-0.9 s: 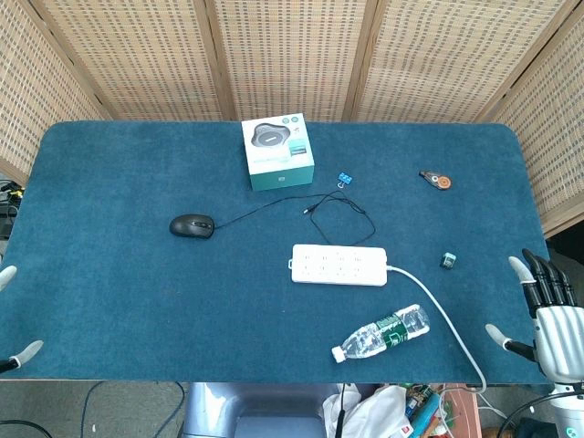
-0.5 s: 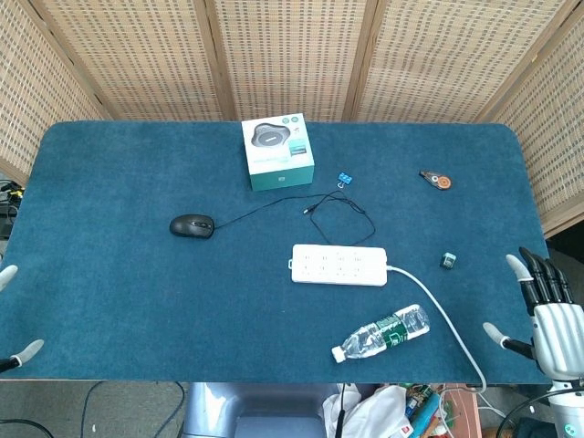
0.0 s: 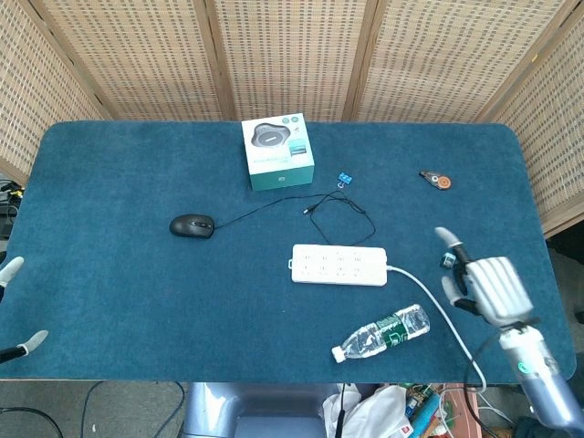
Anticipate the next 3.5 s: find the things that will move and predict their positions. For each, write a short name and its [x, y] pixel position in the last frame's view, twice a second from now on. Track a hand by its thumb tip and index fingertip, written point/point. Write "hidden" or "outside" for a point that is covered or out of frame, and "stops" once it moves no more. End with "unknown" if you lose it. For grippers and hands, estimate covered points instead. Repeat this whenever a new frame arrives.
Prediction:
right robot hand: [444, 279]/[438, 230] [398, 274]/[381, 253] [391, 281]/[377, 261] [387, 284]/[373, 265] [385, 283]/[372, 266] [386, 276]/[372, 258] [407, 291]/[398, 250] [427, 310]/[424, 246]

